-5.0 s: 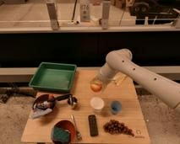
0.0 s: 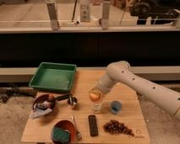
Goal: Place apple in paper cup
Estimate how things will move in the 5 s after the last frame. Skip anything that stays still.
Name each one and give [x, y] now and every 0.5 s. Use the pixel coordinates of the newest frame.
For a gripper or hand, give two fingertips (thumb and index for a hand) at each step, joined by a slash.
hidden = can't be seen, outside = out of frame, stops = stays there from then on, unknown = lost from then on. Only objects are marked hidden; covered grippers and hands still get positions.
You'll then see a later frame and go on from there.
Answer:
red-yellow apple: [95, 96] [93, 95] [95, 104] [99, 103] [97, 102] stops
human hand on the left: outside outside outside outside outside outside outside outside [118, 6]/[116, 7] [103, 10]/[101, 12] [94, 16]/[91, 17]
robot's right gripper: [100, 98]/[89, 90] [104, 99]/[88, 88] stops

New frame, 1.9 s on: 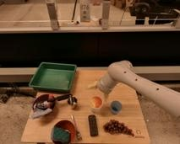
human hand on the left: outside outside outside outside outside [108, 9]/[106, 10] [94, 15]/[91, 17] [94, 19]/[91, 21] [94, 24]/[91, 25] [101, 18]/[100, 20] outside

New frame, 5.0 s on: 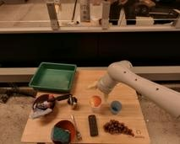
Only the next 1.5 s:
human hand on the left: outside [102, 16]/[100, 18] [91, 20]/[88, 21] [82, 24]/[78, 24]
human hand on the right: [121, 1]/[120, 4] [122, 1]/[123, 4] [123, 1]/[124, 4] [125, 1]/[125, 4]

